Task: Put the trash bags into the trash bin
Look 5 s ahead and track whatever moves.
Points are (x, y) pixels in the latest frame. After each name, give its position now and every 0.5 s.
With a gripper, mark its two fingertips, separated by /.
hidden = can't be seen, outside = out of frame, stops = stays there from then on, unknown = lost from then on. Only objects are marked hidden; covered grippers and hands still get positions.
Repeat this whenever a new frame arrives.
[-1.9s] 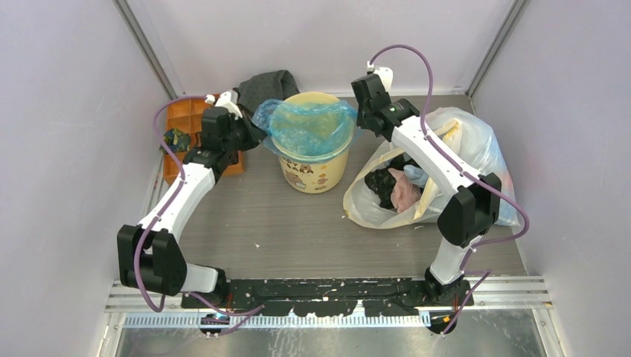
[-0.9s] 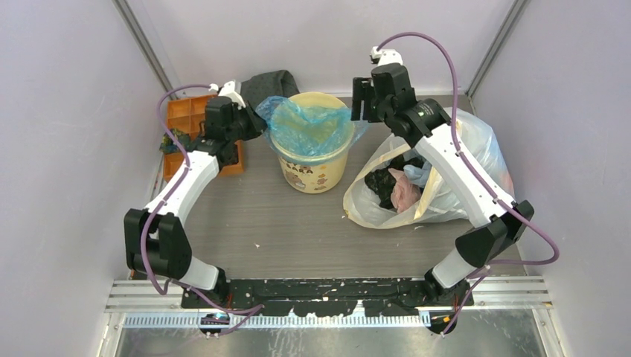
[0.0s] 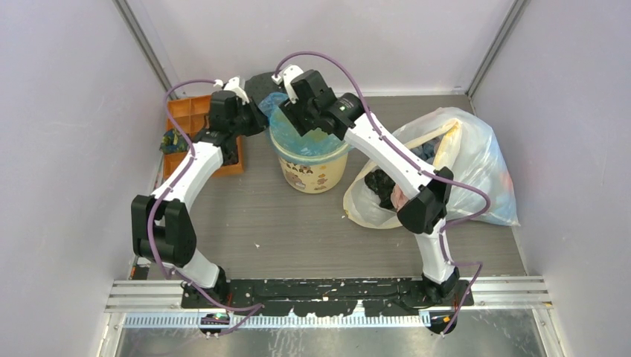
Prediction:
robot's right gripper: (301, 123)/(317, 110) (304, 119)/(315, 110) (307, 118)/(312, 113) (310, 116)/(310, 116) (315, 106)/(315, 106) (331, 79)/(331, 79) (339, 75)/(339, 75) (342, 90)/(343, 90) (341, 90)/(357, 90) (343, 88)/(364, 91) (339, 106)/(361, 104)

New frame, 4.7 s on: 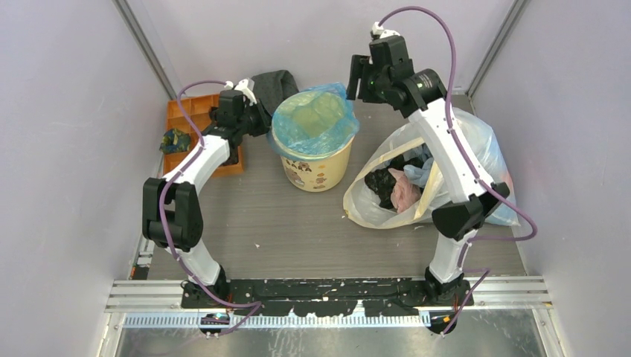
robot's right gripper: (347, 93)/(370, 95) (350, 114)/(362, 112) (350, 124)/(366, 122) (362, 121)/(363, 121) (371, 131)/(371, 131) (373, 135)/(373, 135) (373, 137)/(373, 137) (374, 124)/(389, 128) (362, 122)/(379, 130) (362, 124)/(375, 135) (365, 131)/(373, 138)

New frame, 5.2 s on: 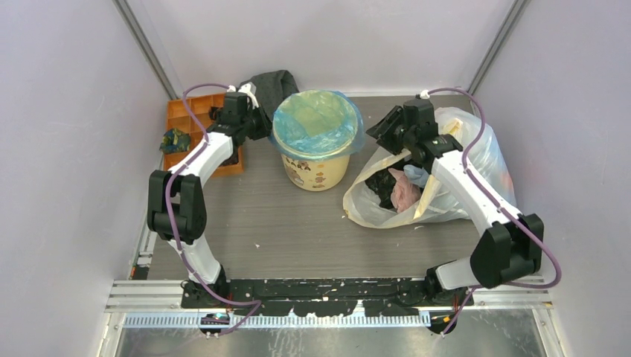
robot's right gripper: (369, 133)/(378, 141) (358, 149)/(368, 158) (358, 140)/(362, 151) (360, 142)/(361, 150) (357, 142)/(358, 150) (355, 145)/(355, 148) (365, 153)/(365, 153) (344, 157)/(351, 163) (321, 157)/(330, 163) (324, 157)/(325, 158) (328, 165)/(328, 165)

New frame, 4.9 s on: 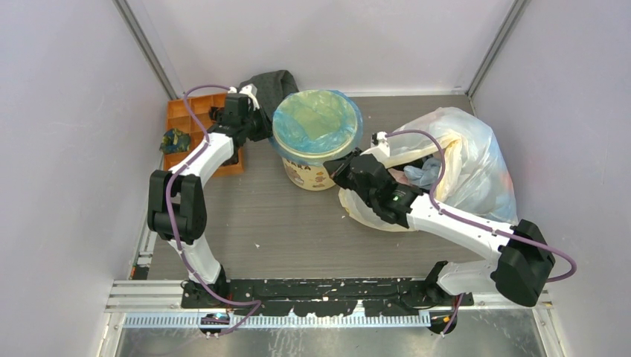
robot's right gripper: (327, 164)/(327, 164) (330, 168)/(330, 168) (338, 168)/(346, 173) (325, 115)/(334, 116) (300, 112)/(304, 112) (310, 137)/(310, 137) (313, 146)/(313, 146) (314, 150)/(314, 150) (317, 154)/(317, 154) (317, 157)/(317, 157) (319, 160)/(319, 160)

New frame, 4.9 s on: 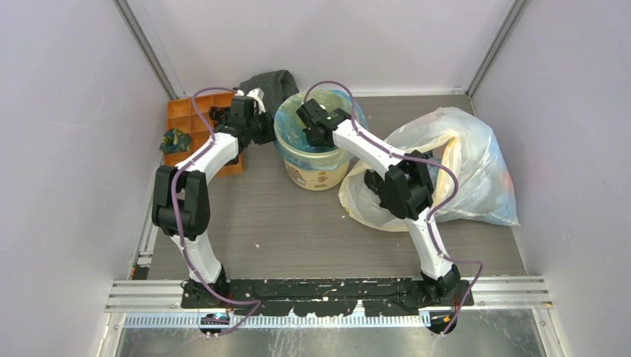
robot's left gripper: (280, 136)/(283, 135) (273, 133)/(282, 131) (256, 125)/(271, 120) (249, 117)/(266, 111) (268, 119)/(285, 116) (270, 124)/(284, 122) (275, 129)/(285, 129) (278, 129)/(283, 129) (278, 124)/(281, 123) stops
robot's right gripper: (319, 159)/(319, 159) (319, 162)/(319, 162) (319, 162)/(319, 162) (320, 164)/(320, 164) (320, 164)/(320, 164) (322, 167)/(322, 167) (325, 171)/(325, 171) (325, 170)/(325, 170) (321, 166)/(321, 166) (316, 163)/(316, 163) (313, 162)/(313, 162)

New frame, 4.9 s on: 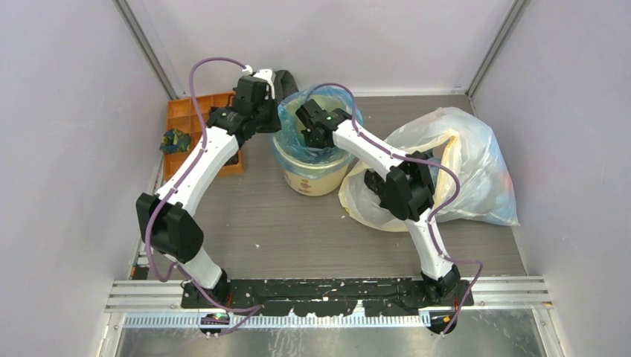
robot's right gripper: (314, 164)/(314, 164) (312, 160)/(312, 160) (311, 160)/(311, 160) (308, 163)/(308, 163) (305, 159)/(305, 159) (307, 152)/(307, 152) (307, 156)/(307, 156) (305, 162)/(305, 162) (311, 153)/(311, 153) (324, 152)/(324, 152) (320, 149)/(320, 149)

